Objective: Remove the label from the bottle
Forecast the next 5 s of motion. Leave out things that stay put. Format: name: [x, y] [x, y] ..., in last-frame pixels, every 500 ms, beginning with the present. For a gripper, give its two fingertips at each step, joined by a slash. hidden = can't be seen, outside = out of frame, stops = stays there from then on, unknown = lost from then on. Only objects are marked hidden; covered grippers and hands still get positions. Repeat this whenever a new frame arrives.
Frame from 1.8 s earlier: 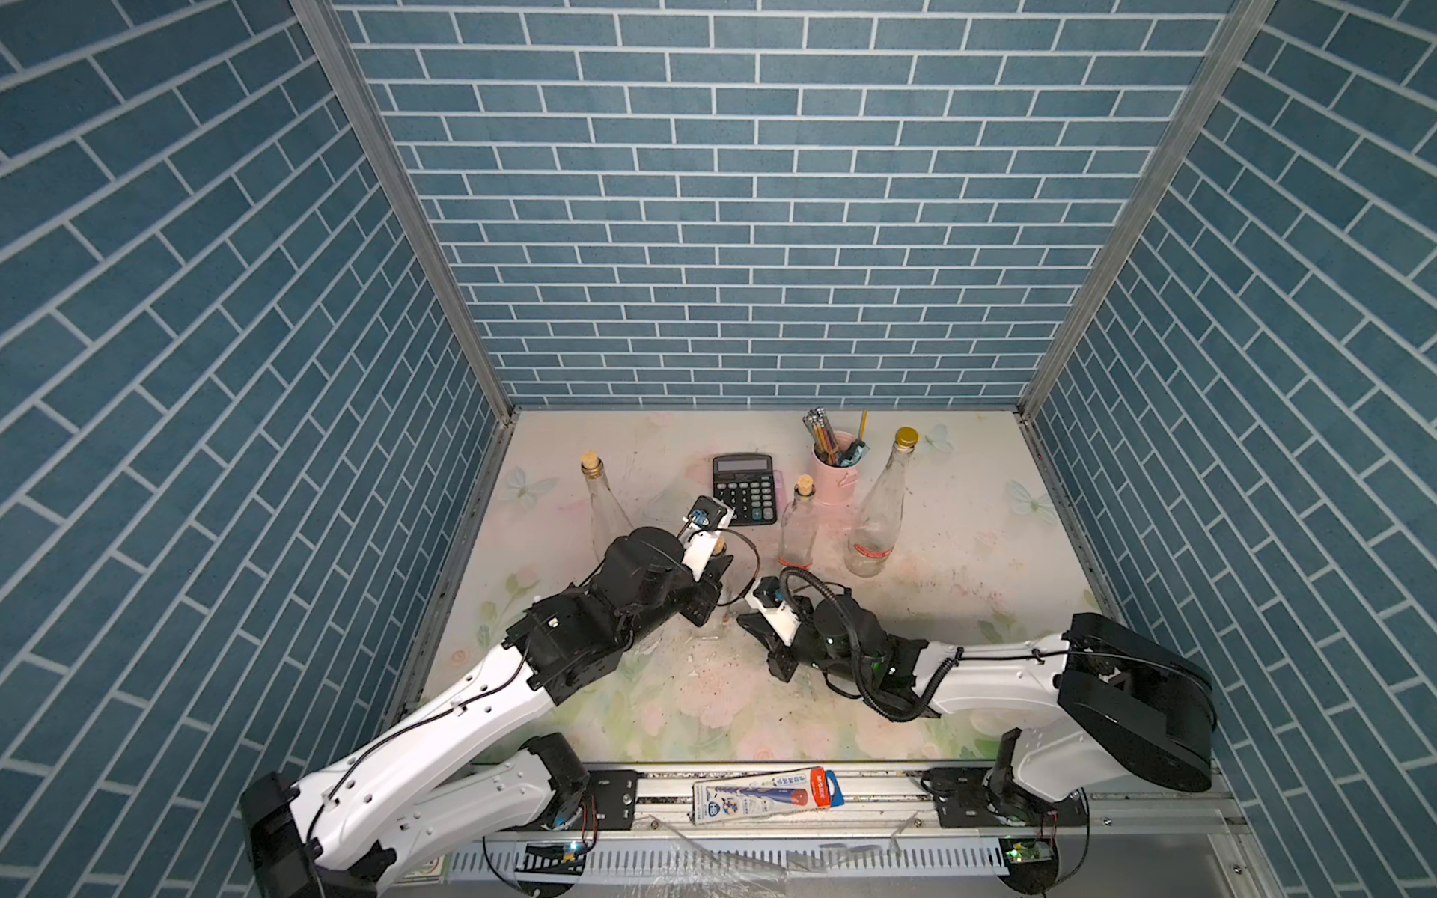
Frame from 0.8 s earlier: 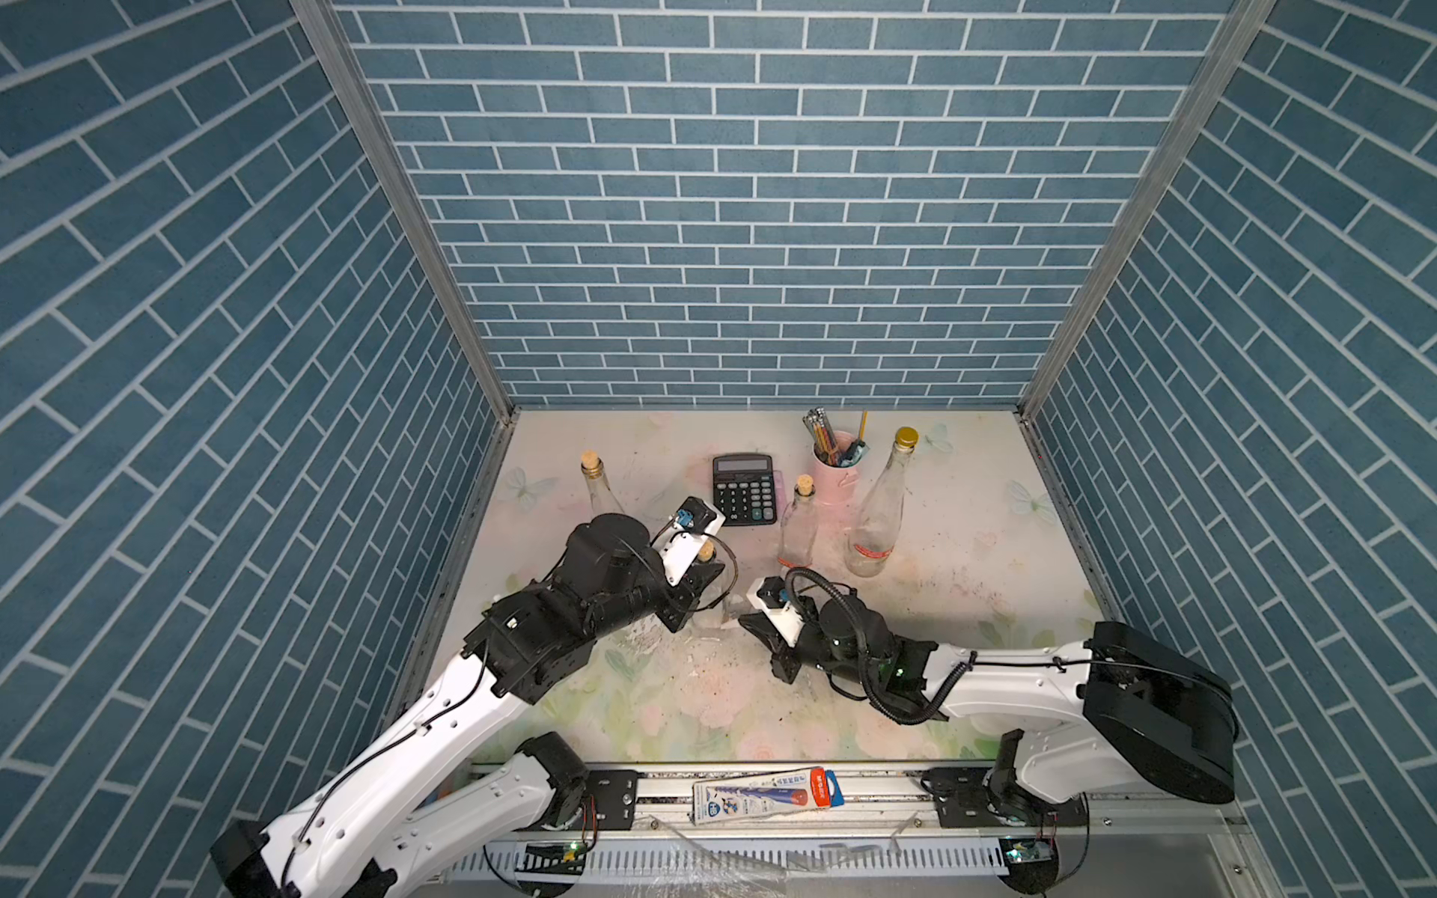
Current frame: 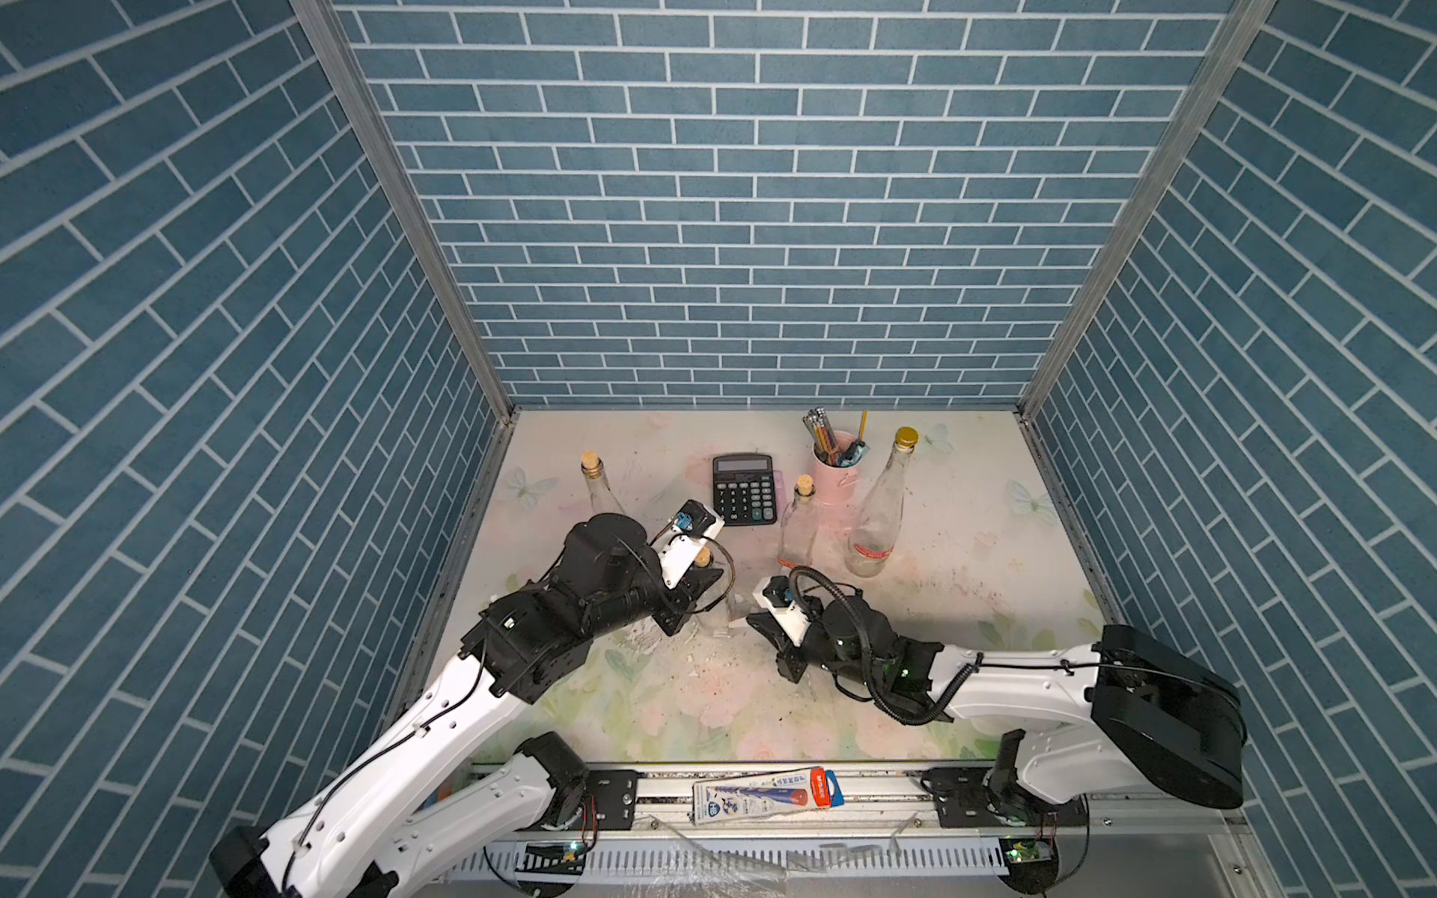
clear corked glass bottle: [705, 597] [704, 600] [693, 600] [694, 579] [705, 546] [699, 524] [690, 523] stops
small red label: [741, 620] [759, 606] [762, 600] [760, 604] [762, 612] [763, 615] [753, 610] [720, 601] [705, 583] stops
robot's left gripper: [705, 556]/[719, 572] [701, 562]/[715, 578] [702, 569]/[716, 586] [672, 539]/[689, 554] [714, 502]/[731, 514] [700, 481]/[717, 491] [690, 482]/[707, 490] [670, 468]/[718, 487] [667, 443]/[725, 464] [658, 435]/[720, 458] [640, 438]/[705, 463]
robot's right gripper: [750, 619]/[750, 618] [769, 613]/[769, 613] [772, 612]/[772, 611] [752, 610]/[752, 610] [762, 626]/[762, 625] [768, 625]/[769, 624] [764, 625]/[765, 624] [724, 611]/[725, 610] [710, 591]/[711, 590] [701, 589]/[701, 588] [702, 605]/[711, 592]

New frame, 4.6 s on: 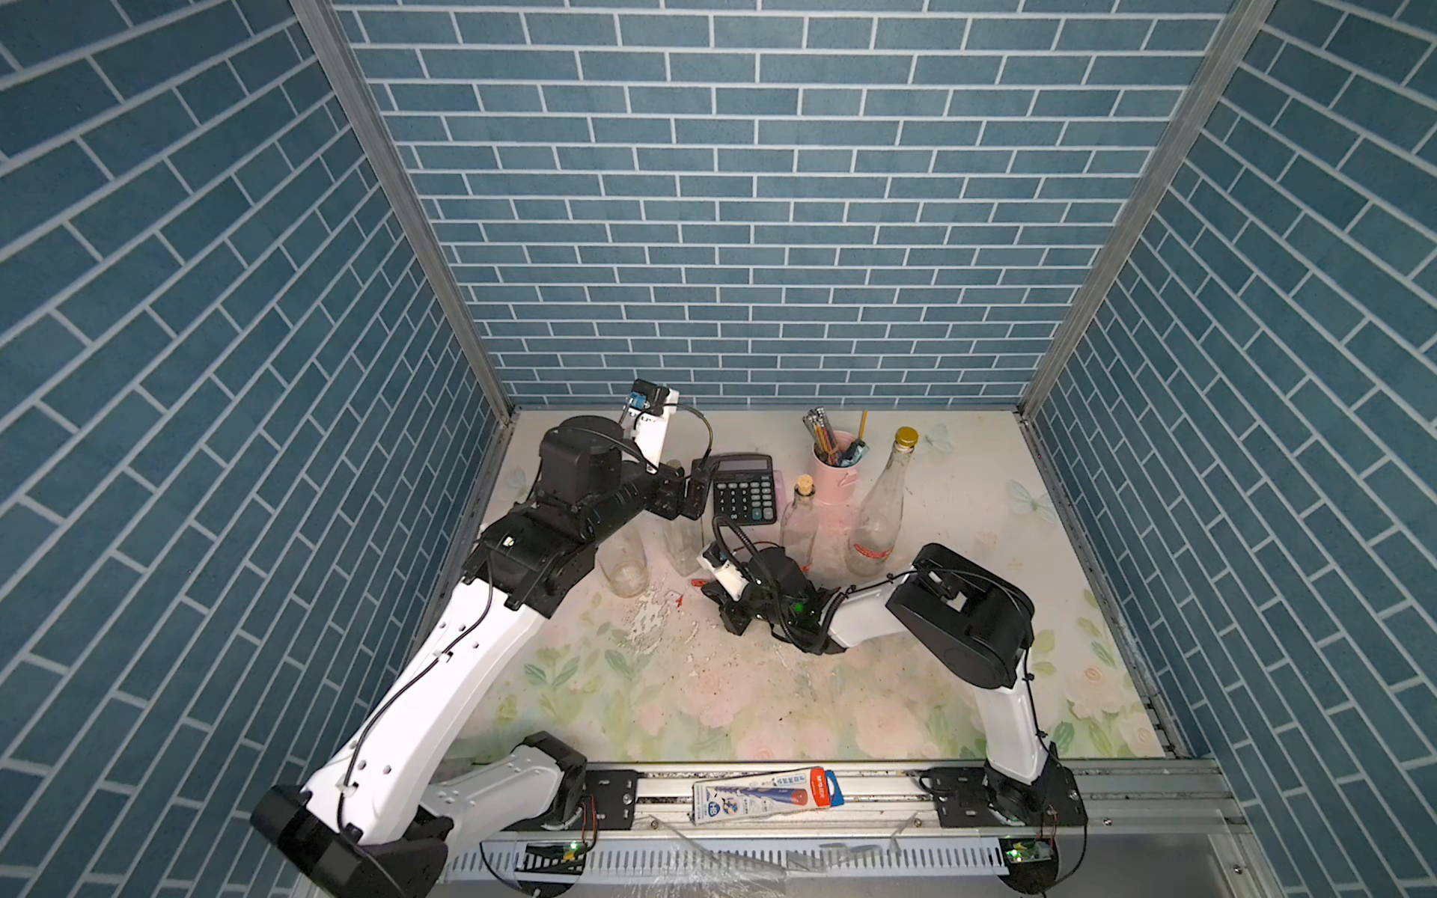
robot's left gripper: [654, 436]/[717, 460] [636, 442]/[702, 467] [626, 448]/[693, 473] [604, 455]/[674, 481] [626, 470]/[690, 502] [706, 491]/[758, 528] [767, 493]/[810, 532] [803, 474]/[838, 514] [813, 483]/[825, 497] [796, 480]/[807, 493] [778, 484]/[791, 497]
robot's right gripper: [702, 591]/[703, 591] [703, 609]/[714, 593] [706, 626]/[719, 603] [685, 602]/[700, 576] [722, 638]/[750, 587] [787, 631]/[827, 594] [819, 618]/[865, 593] [833, 629]/[878, 602] [825, 617]/[869, 585] [799, 588]/[839, 547] [776, 572]/[812, 524]

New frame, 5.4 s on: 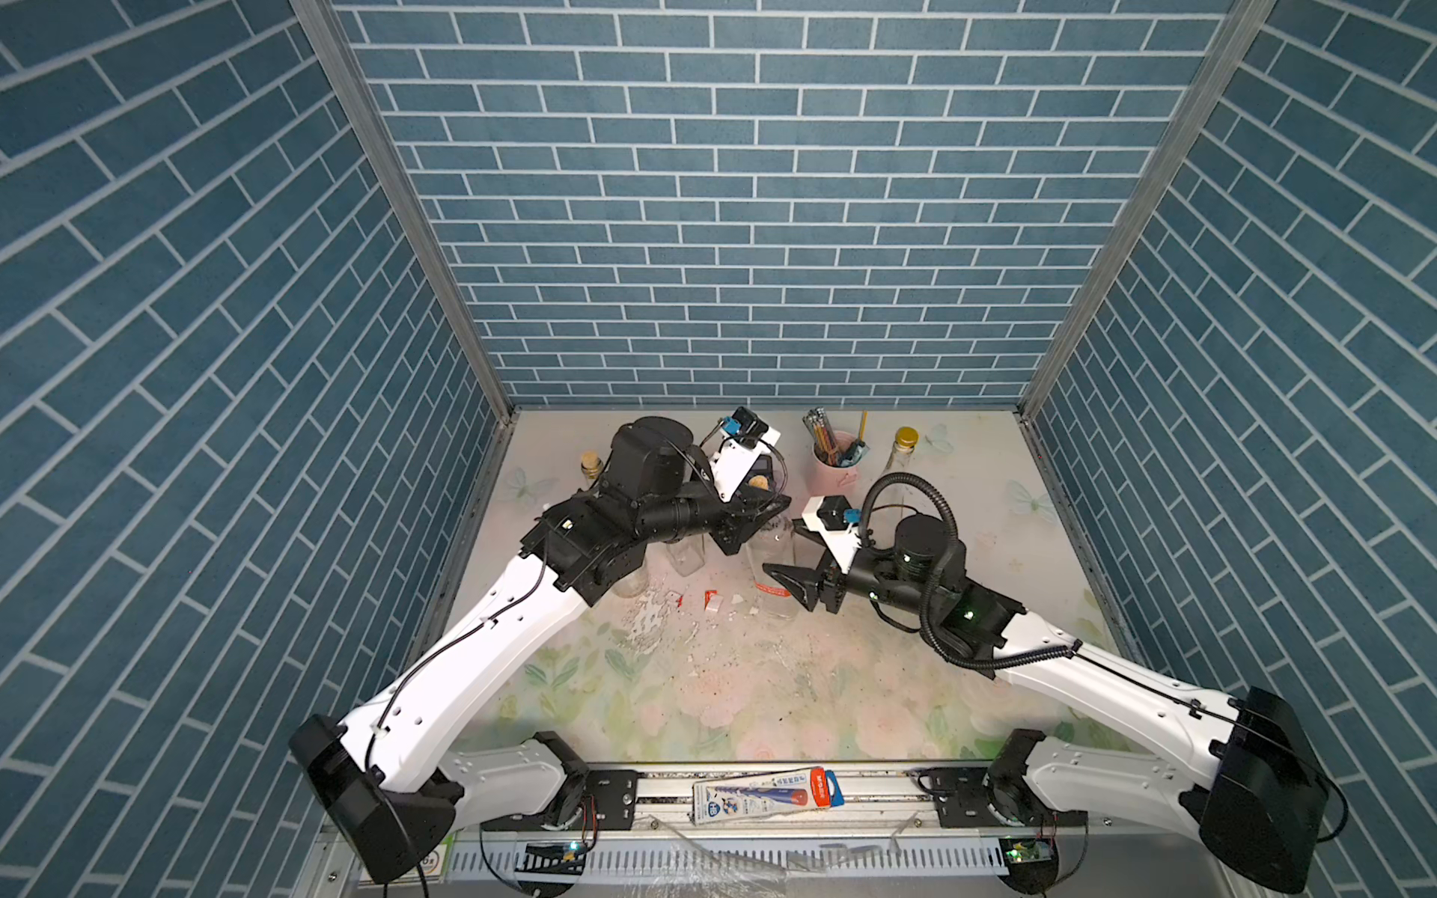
corked bottle with red stripe: [768, 541] [761, 546] [777, 547] [787, 557] [789, 560] [776, 546] [761, 519] [746, 496] [725, 483] stops
robot's left gripper: [776, 488]/[789, 501] [773, 486]/[792, 508] [756, 490]/[792, 550] [783, 512]/[802, 569] [796, 530]/[805, 569] [779, 518]/[795, 555] [752, 486]/[785, 510] [720, 462]/[763, 470] [710, 459]/[753, 460] [716, 470]/[758, 471] [718, 472]/[760, 473]
robot's right gripper: [765, 565]/[788, 524] [765, 567]/[778, 538] [782, 560]/[791, 530] [797, 578]/[793, 543] [800, 580]/[795, 545] [808, 565]/[811, 509] [820, 555]/[847, 517] [798, 550]/[831, 517] [767, 540]/[798, 515] [750, 544]/[777, 521] [747, 538]/[769, 520]

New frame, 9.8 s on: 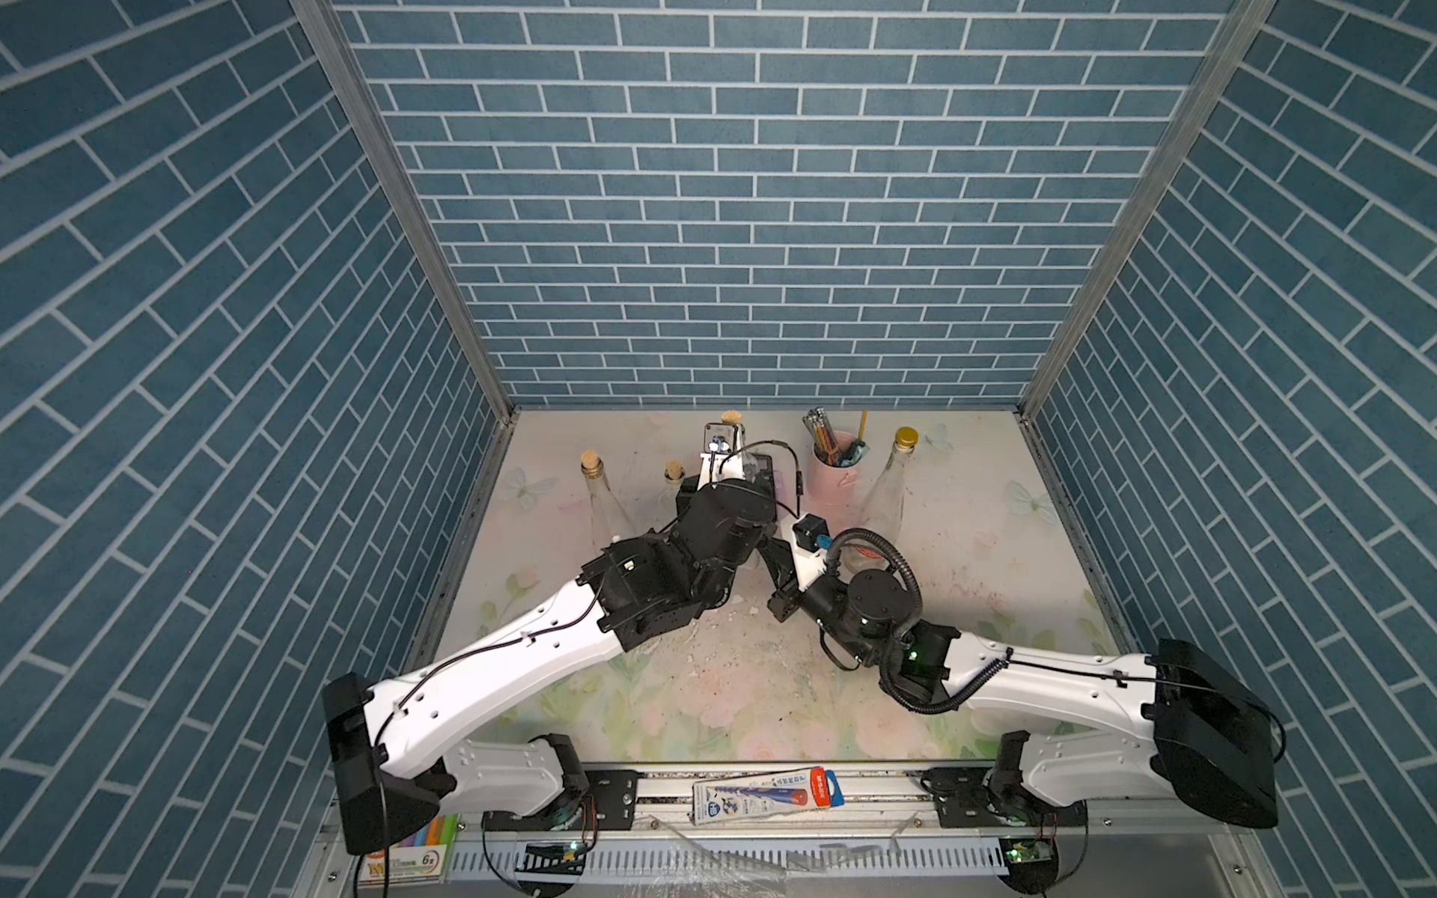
corked bottle with red stripe: [730, 494] [747, 503] [764, 512] [755, 510] [737, 506] [723, 503] [719, 502] [721, 502] [734, 506] [734, 504] [721, 501]
robot's left gripper: [717, 473]/[760, 477] [735, 478]/[776, 490] [753, 480]/[792, 500] [749, 480]/[787, 501] [724, 478]/[765, 488] [713, 482]/[754, 488] [710, 482]/[751, 485] [707, 480]/[749, 483] [724, 483]/[764, 494] [719, 480]/[760, 489] [712, 482]/[753, 485]

